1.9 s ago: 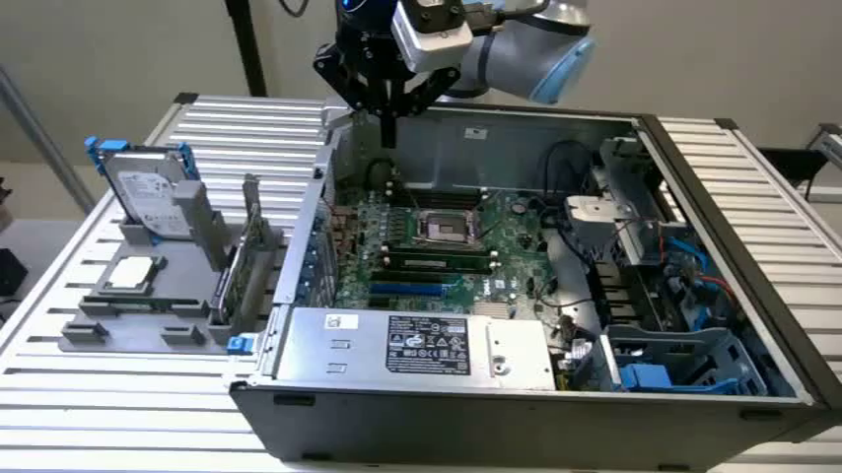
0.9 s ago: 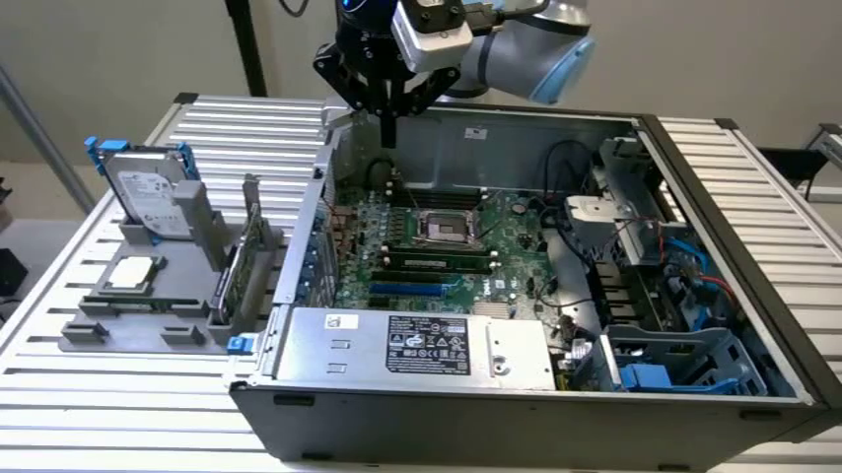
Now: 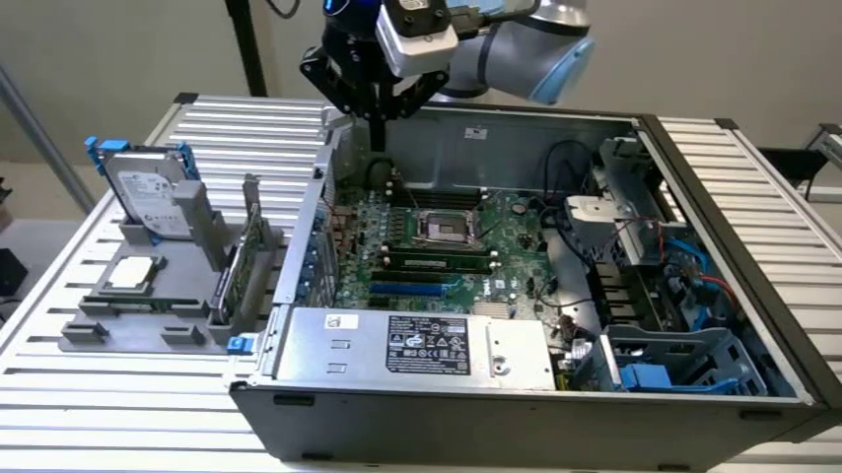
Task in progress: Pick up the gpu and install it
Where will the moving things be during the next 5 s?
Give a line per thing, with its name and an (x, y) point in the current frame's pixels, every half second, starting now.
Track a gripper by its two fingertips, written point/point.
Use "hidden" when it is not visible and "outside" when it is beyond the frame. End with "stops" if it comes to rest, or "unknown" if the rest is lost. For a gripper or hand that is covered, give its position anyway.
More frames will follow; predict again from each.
gripper: (380, 145)/(379, 145) (357, 151)/(356, 151) (333, 154)/(332, 154) (310, 157)/(309, 157) (288, 163)/(287, 163) (266, 168)/(265, 168) (244, 173)/(244, 173) (221, 176)/(221, 176) (208, 177)/(208, 177) stops

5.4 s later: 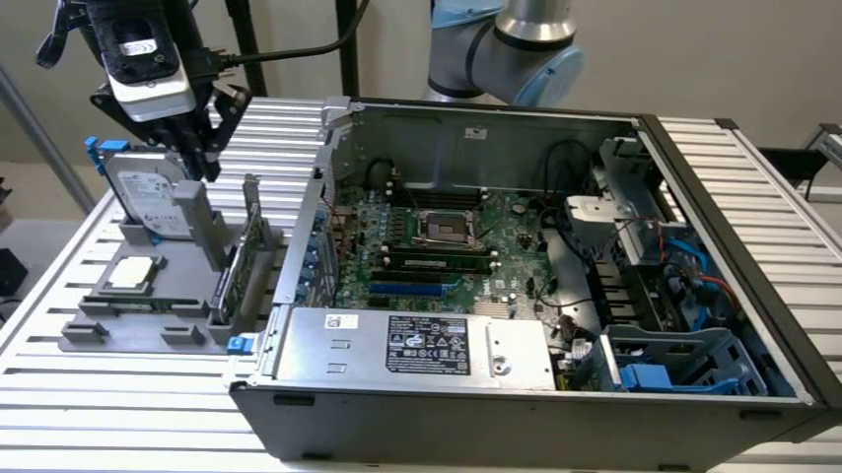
gripper: (210, 177)/(207, 177) (221, 178)/(195, 176) (223, 182)/(191, 180) (219, 189)/(188, 187) (222, 196)/(191, 194) (224, 203)/(194, 201) (228, 210)/(198, 209) (232, 218)/(202, 216) (235, 225)/(205, 223) (237, 232)/(208, 230) (240, 239)/(211, 237)

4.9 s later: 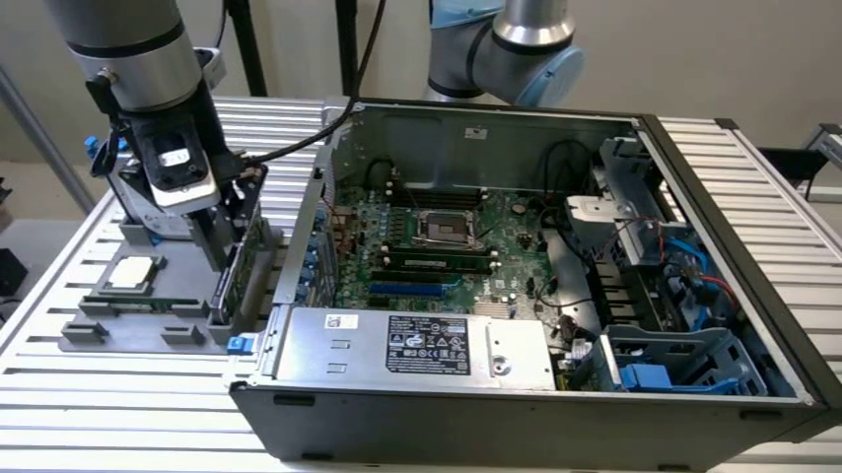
gripper: (239, 237)/(210, 235) (243, 244)/(212, 242) (248, 250)/(213, 248) (250, 256)/(215, 254) (252, 261)/(218, 259) (254, 265)/(220, 263) (254, 265)/(221, 262) (253, 264)/(220, 262) (250, 265)/(224, 263) stops

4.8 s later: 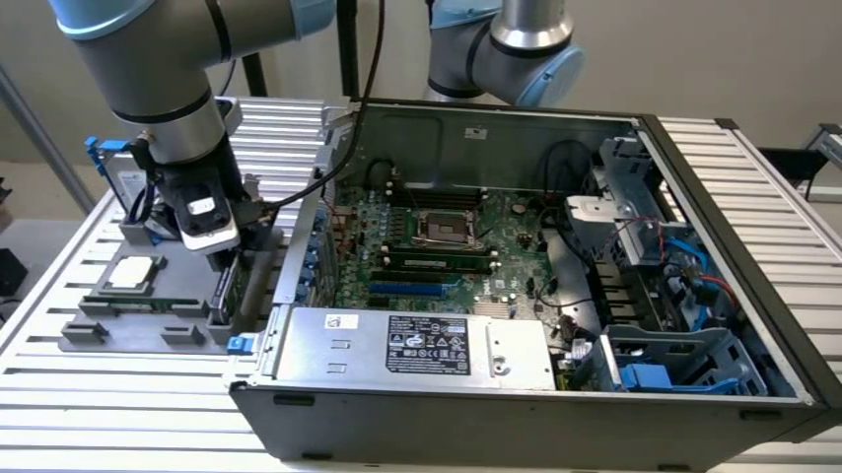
graphics card: (238, 267) (237, 268) (237, 268) (237, 268) (237, 268) (237, 268) (237, 268) (237, 268) (234, 265) (231, 258) (227, 246)
gripper: (250, 265)/(225, 263) (245, 265)/(230, 264) (244, 265)/(231, 264) (244, 265)/(230, 264) (244, 266)/(230, 265) (244, 266)/(230, 265) (244, 266)/(230, 265) (244, 266)/(230, 265) (243, 263)/(229, 263) (239, 253)/(225, 253) (234, 240)/(219, 240)

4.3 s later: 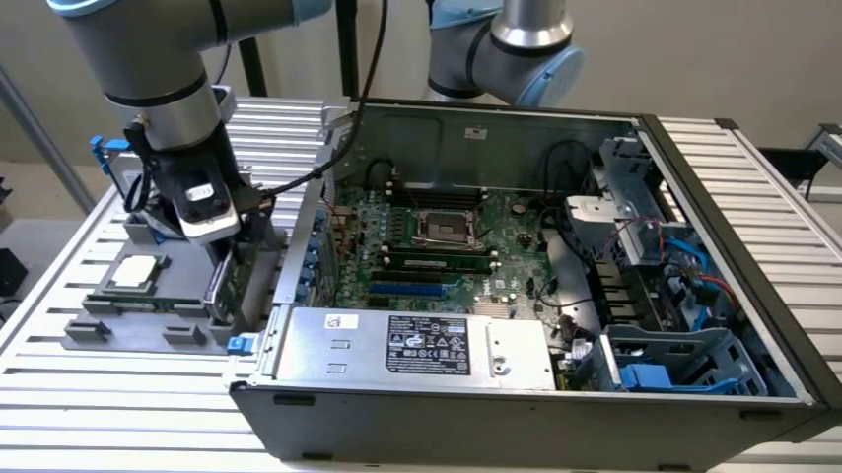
graphics card: (233, 263) (229, 251) (225, 239) (220, 226) (220, 214) (234, 198) (248, 183) (262, 168) (278, 150) (301, 148) (322, 147)
gripper: (241, 258)/(227, 258) (236, 246)/(222, 245) (231, 232)/(216, 231) (227, 217)/(212, 217) (226, 202)/(210, 201) (234, 185)/(217, 184) (251, 167)/(233, 166) (269, 148)/(251, 147) (288, 129)/(269, 128) (312, 125)/(292, 124) (337, 126)/(317, 124)

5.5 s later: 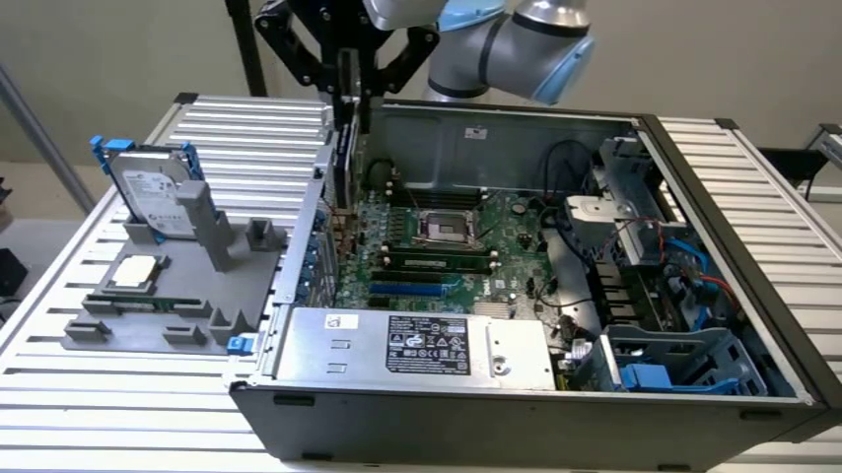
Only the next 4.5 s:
graphics card: (347, 148) (375, 151) (399, 155) (430, 162) (455, 169) (469, 174) (476, 177) stops
gripper: (362, 127)/(343, 126) (388, 130)/(369, 129) (413, 135)/(395, 134) (438, 141)/(419, 140) (462, 148)/(444, 147) (483, 153)/(465, 152) stops

